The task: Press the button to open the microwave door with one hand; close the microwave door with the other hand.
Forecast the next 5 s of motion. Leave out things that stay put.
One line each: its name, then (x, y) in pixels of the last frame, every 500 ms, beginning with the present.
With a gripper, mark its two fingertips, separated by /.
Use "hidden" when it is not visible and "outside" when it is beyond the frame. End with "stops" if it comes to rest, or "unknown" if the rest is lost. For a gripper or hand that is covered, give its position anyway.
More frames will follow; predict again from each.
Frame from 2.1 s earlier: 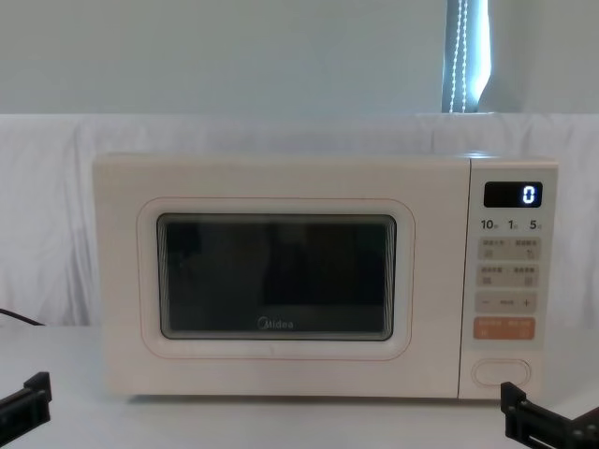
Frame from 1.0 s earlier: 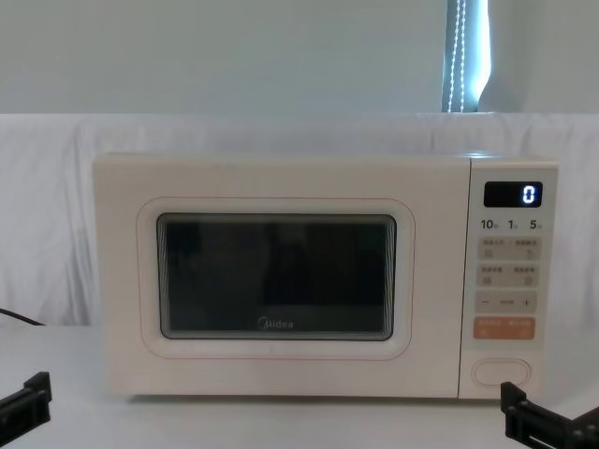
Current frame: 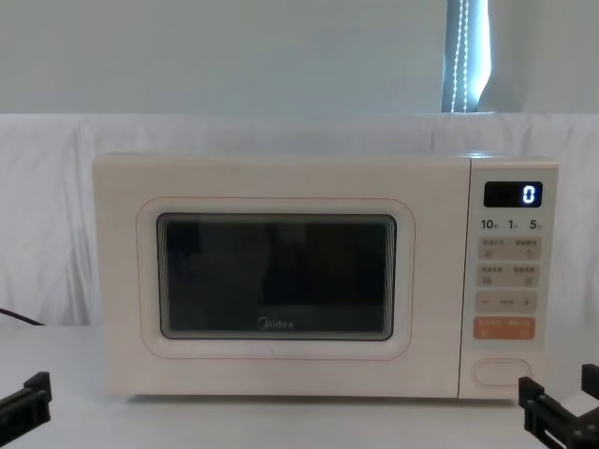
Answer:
right gripper: (525, 389)/(589, 377) (548, 387)/(573, 382) (555, 388)/(565, 386) (537, 392)/(546, 391) (511, 390)/(520, 389) (506, 382)/(515, 382) (504, 375)/(513, 375) stops

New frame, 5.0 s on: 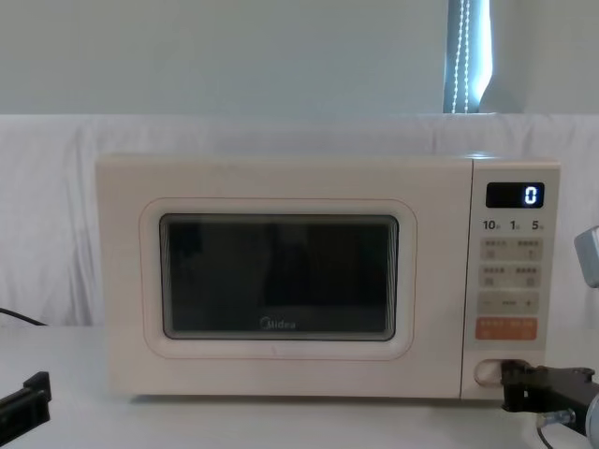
cream microwave door: (281, 276) (281, 276) (287, 299) (221, 314) (190, 314) (159, 314) (147, 313) stops
left gripper: (0, 385)/(43, 384) (0, 385)/(43, 384) (0, 385)/(43, 384) (0, 385)/(43, 384) (0, 385)/(43, 384) (0, 385)/(43, 384) (0, 385)/(43, 384) (0, 385)/(43, 384) (0, 385)/(43, 384) (0, 384)/(38, 384) (0, 374)/(23, 374)
right gripper: (504, 370)/(513, 370) (504, 369)/(512, 369) (503, 368)/(511, 368) (511, 377)/(519, 376) (527, 380)/(536, 380) (543, 384)/(552, 383) (547, 387)/(556, 386) (539, 390)/(548, 389) stops

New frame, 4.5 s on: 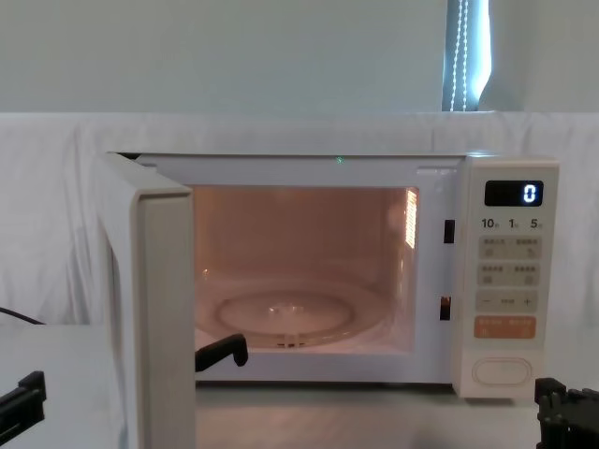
cream microwave door: (147, 313) (147, 313) (147, 313) (147, 313) (147, 313) (157, 313) (209, 311) (261, 308) (277, 304) (284, 300) (284, 300)
left gripper: (0, 384)/(38, 384) (0, 374)/(23, 374) (0, 364)/(8, 365) (7, 320)/(15, 321) (44, 257)/(54, 259) (81, 220)/(90, 222) (139, 213)/(149, 214) (198, 205)/(207, 206) (219, 205)/(228, 206) (230, 206)/(240, 207) (240, 201)/(249, 202)

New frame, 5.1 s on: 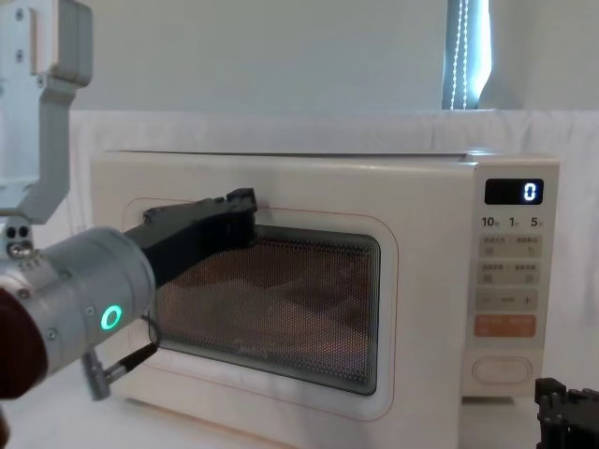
cream microwave door: (284, 300) (285, 292) (286, 285) (285, 279) (285, 277) (286, 276) (282, 275) stops
left gripper: (241, 200)/(251, 201) (270, 192)/(280, 193) (299, 184)/(309, 185) (313, 180)/(322, 181) (316, 180)/(325, 181) (320, 179)/(329, 180) (323, 178)/(332, 179) (308, 186)/(318, 187) (276, 206)/(285, 207) (224, 252)/(233, 253) (186, 299)/(196, 300)

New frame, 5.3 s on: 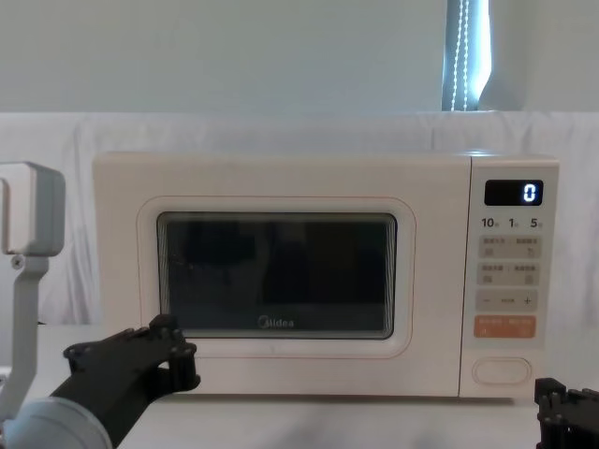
left gripper: (163, 326)/(173, 327) (161, 333)/(171, 334) (157, 336)/(172, 337) (152, 335)/(179, 337) (147, 334)/(187, 336) (137, 333)/(198, 336) (119, 334)/(214, 337) stops
right gripper: (540, 390)/(549, 389) (535, 390)/(552, 388) (528, 390)/(557, 387) (516, 391)/(568, 385) (504, 392)/(578, 384) (497, 393)/(584, 383) stops

